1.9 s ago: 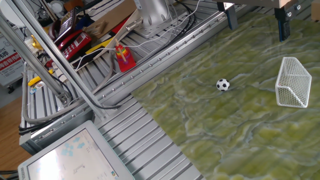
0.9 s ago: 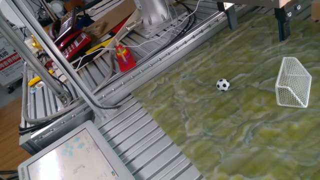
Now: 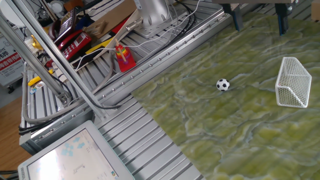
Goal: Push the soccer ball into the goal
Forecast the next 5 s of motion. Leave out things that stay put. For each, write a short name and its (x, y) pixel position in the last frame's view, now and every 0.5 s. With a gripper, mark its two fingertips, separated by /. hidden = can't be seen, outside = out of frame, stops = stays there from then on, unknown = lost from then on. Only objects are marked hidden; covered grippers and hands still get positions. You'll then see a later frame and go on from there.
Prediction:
robot gripper: (239, 30)/(281, 35) (253, 29)/(267, 31) (258, 28)/(262, 29) (260, 28)/(265, 28) (264, 29)/(268, 29) (266, 29)/(270, 29) (267, 30)/(271, 30) (269, 30)/(273, 30) (268, 30)/(272, 30) (251, 28)/(255, 28) (224, 25)/(227, 25)

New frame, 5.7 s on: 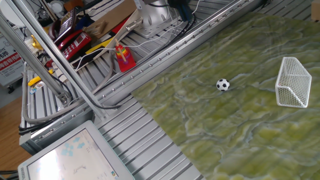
robot gripper: (186, 21)/(189, 20) (178, 24)/(182, 24) (189, 38)/(192, 38) (194, 42)/(197, 43) (195, 44)/(198, 44) (194, 43)/(197, 43) (192, 46)/(195, 46) (190, 48)/(193, 49) (190, 50)/(193, 50) (187, 59)/(190, 59) (180, 79)/(183, 80)

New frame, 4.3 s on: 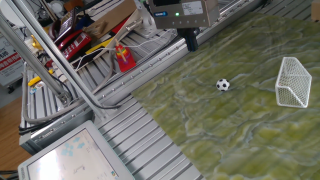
robot gripper: (191, 51)/(194, 51) (182, 71)/(185, 72) (181, 91)/(184, 92) (186, 91)/(189, 91) (188, 91)/(191, 91) (190, 91)/(193, 91) (193, 90)/(196, 90) (198, 87)/(201, 88) (203, 87)/(206, 87) (209, 87)/(212, 87) (212, 87)/(215, 87)

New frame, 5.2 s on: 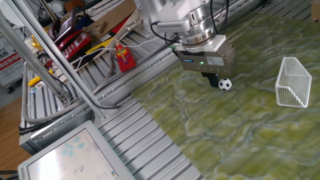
black and white soccer ball: (225, 84) (228, 84) (232, 83) (236, 82) (239, 80) (242, 80) (245, 81) (250, 81) (255, 82) (267, 81) (274, 80)
robot gripper: (214, 87)/(217, 87) (216, 88)/(219, 88) (220, 88)/(223, 89) (223, 88)/(226, 89) (227, 86)/(230, 87) (230, 85)/(233, 85) (233, 86)/(236, 86) (238, 87)/(241, 87) (240, 87)/(243, 88) (243, 87)/(246, 87) (239, 86)/(242, 87)

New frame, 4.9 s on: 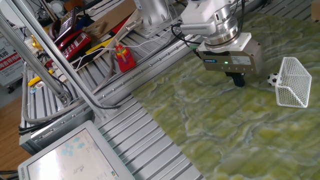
black and white soccer ball: (274, 80) (273, 80) (272, 80) (269, 81) stops
robot gripper: (238, 86)/(241, 87) (244, 86)/(247, 87) (244, 85)/(247, 86) (237, 82)/(240, 83) (231, 80)/(234, 80) (226, 81)/(229, 82) (224, 82)/(227, 83) (226, 83)/(229, 84) (229, 85)/(233, 85) (237, 87)/(240, 87) (239, 88)/(242, 89)

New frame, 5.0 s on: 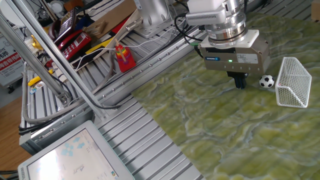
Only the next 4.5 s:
black and white soccer ball: (266, 82) (266, 82) (266, 82) (266, 82) (266, 82) (266, 82) (266, 82) (278, 81) (289, 80) (293, 76)
robot gripper: (239, 88)/(242, 89) (234, 88)/(238, 89) (235, 89)/(238, 90) (237, 87)/(239, 87) (246, 76)/(249, 77) (249, 80)/(252, 80) (252, 82)/(255, 83) (258, 83)/(261, 84) (264, 84)/(267, 85) (254, 85)/(257, 86)

